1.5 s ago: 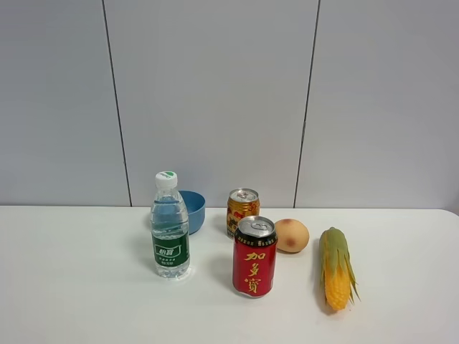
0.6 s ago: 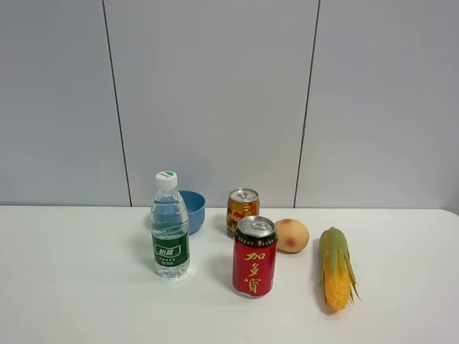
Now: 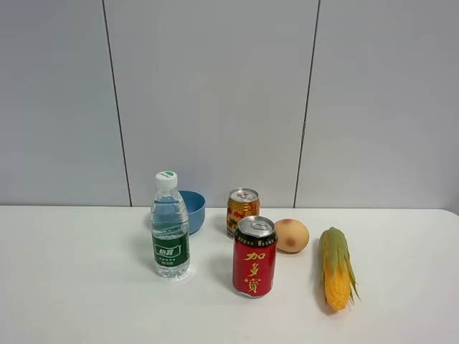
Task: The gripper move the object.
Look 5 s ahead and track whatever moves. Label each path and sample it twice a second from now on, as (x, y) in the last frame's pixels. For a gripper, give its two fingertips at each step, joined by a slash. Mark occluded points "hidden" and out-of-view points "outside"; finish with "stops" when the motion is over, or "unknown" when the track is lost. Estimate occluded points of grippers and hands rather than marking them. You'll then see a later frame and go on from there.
black robot gripper: outside outside outside (308, 71)/(367, 69) (236, 115)/(297, 108) (222, 158)/(280, 148) (226, 189)/(279, 177) (225, 202)/(275, 189) (223, 210)/(271, 198) (228, 212)/(266, 202) (231, 212)/(263, 204)

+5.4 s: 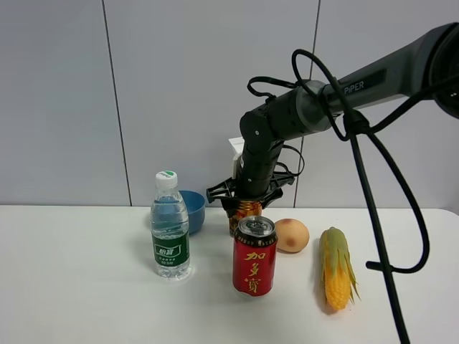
gold Red Bull can: (245, 215) (251, 212) (273, 152) (303, 106) (343, 78) (383, 137) (371, 215) (335, 264) (319, 294) (302, 313) (275, 316)
black robot gripper: (230, 217)/(263, 209) (237, 213)/(269, 203) (256, 153)/(294, 143) (283, 107)/(326, 97) (320, 80)/(368, 69) (358, 135)/(410, 127) (354, 220)/(390, 204) (327, 278)/(349, 253) (315, 313)/(331, 283) (299, 335)/(312, 303) (271, 337)/(285, 305)

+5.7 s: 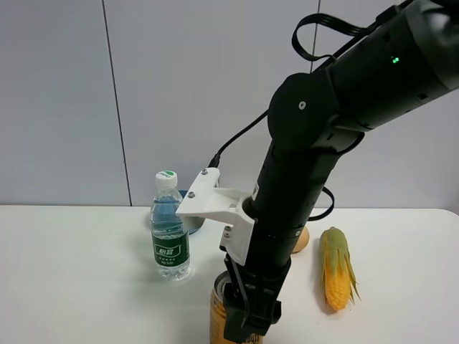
gold Red Bull can: (237, 320) (242, 329) stops
black robot gripper: (234, 340)/(248, 307) (238, 343)/(252, 317) (234, 325)/(248, 291) (262, 237)/(280, 204) (343, 98)/(366, 83) outside outside outside outside outside outside

